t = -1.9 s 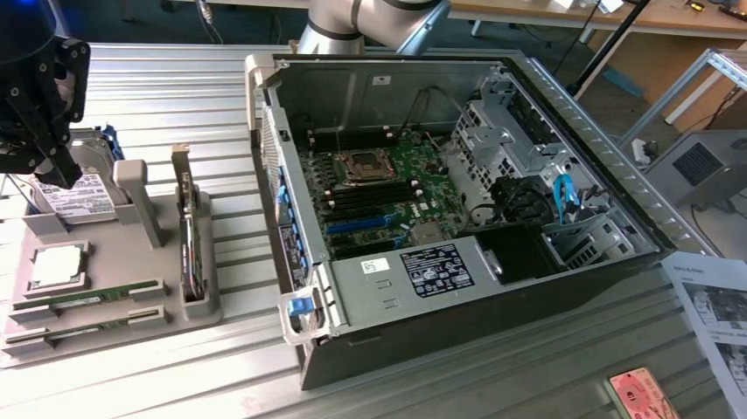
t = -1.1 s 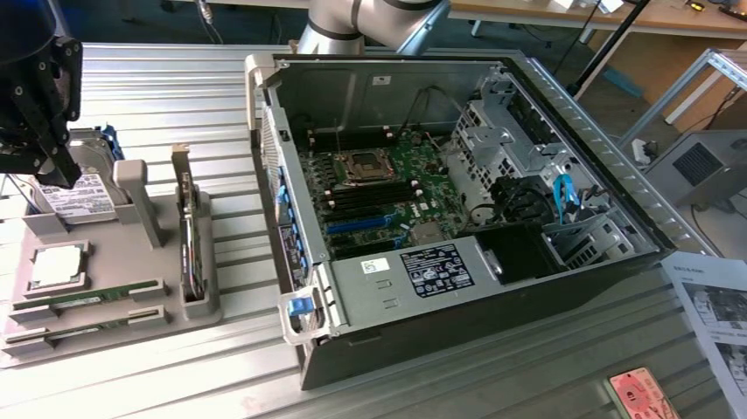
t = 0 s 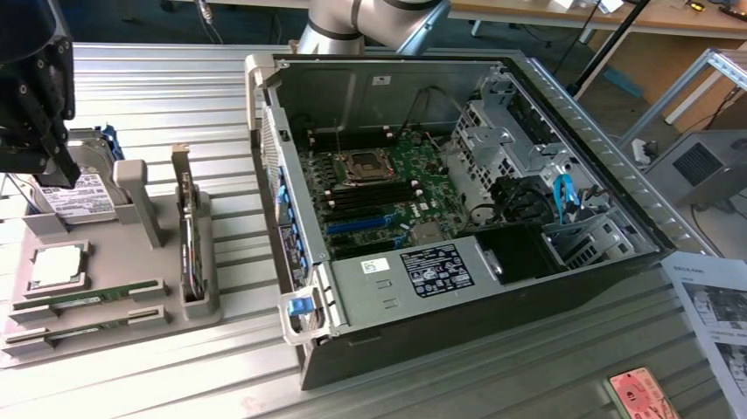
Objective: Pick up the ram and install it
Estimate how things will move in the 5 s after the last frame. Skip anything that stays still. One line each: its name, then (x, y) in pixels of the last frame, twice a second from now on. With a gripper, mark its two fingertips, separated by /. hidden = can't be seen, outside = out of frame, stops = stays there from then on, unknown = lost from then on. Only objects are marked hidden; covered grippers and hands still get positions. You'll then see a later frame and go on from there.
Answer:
gripper: (74, 185)/(73, 186) (73, 186)/(73, 186) (73, 186)/(73, 186) (73, 186)/(73, 187) (73, 186)/(73, 187) (73, 188)/(73, 188) (73, 192)/(73, 192) (73, 197)/(73, 198) (74, 199)/(74, 200) (75, 201)/(75, 201) (78, 206)/(78, 207)

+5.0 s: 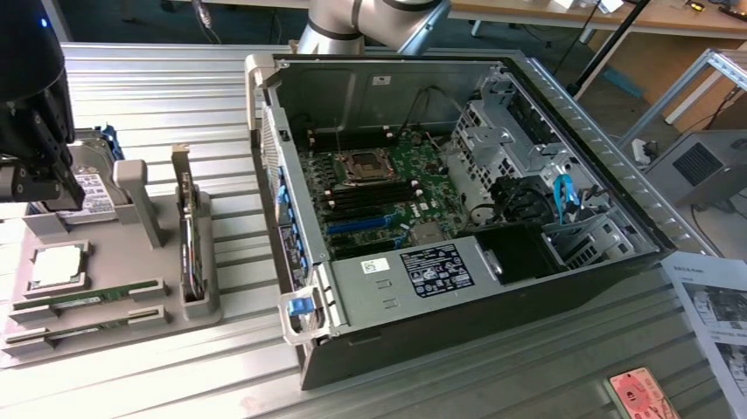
gripper: (78, 206)/(78, 207) (82, 213)/(82, 214) (83, 214)/(83, 215) (84, 208)/(81, 222) (85, 211)/(83, 224) (88, 218)/(85, 231) (88, 218)/(86, 232) (88, 220)/(86, 234) (89, 225)/(87, 238) (90, 229)/(88, 243) (92, 233)/(90, 246)

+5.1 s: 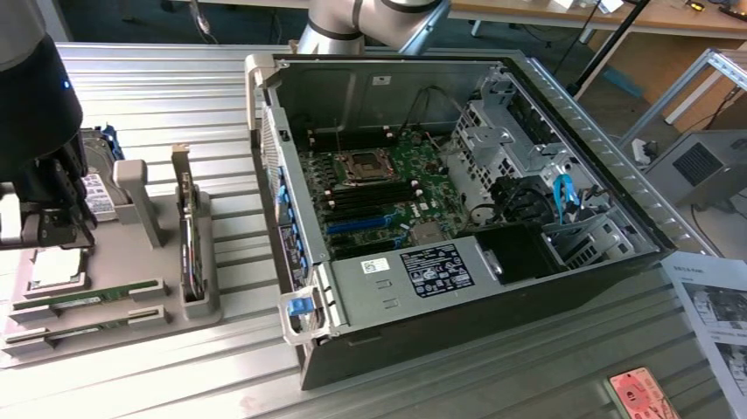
gripper: (92, 233)/(90, 247) (94, 237)/(92, 250) (95, 240)/(93, 254) (97, 245)/(95, 258) (98, 248)/(96, 262) (100, 253)/(98, 267) (102, 257)/(100, 271) (104, 262)/(102, 275) (105, 265)/(104, 279) (107, 269)/(106, 282) (108, 272)/(107, 286)

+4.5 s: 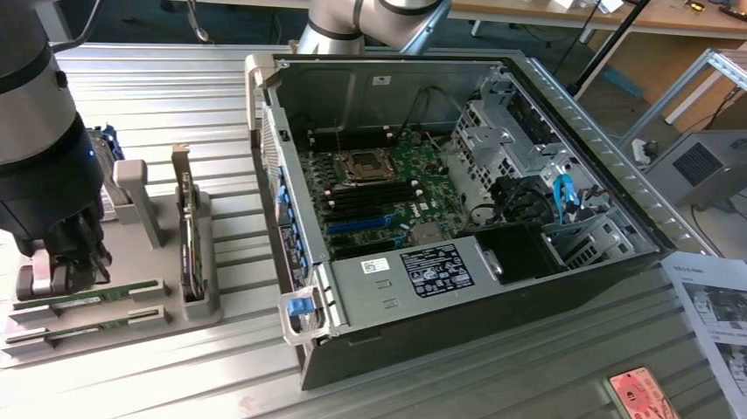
gripper: (107, 269)/(106, 282) (108, 272)/(107, 286) (110, 275)/(109, 289) (111, 279)/(110, 292) (112, 282)/(111, 295) (114, 285)/(113, 299) (115, 288)/(114, 302) (117, 292)/(115, 305) (118, 295)/(117, 308) (119, 298)/(118, 311) (121, 301)/(120, 314)

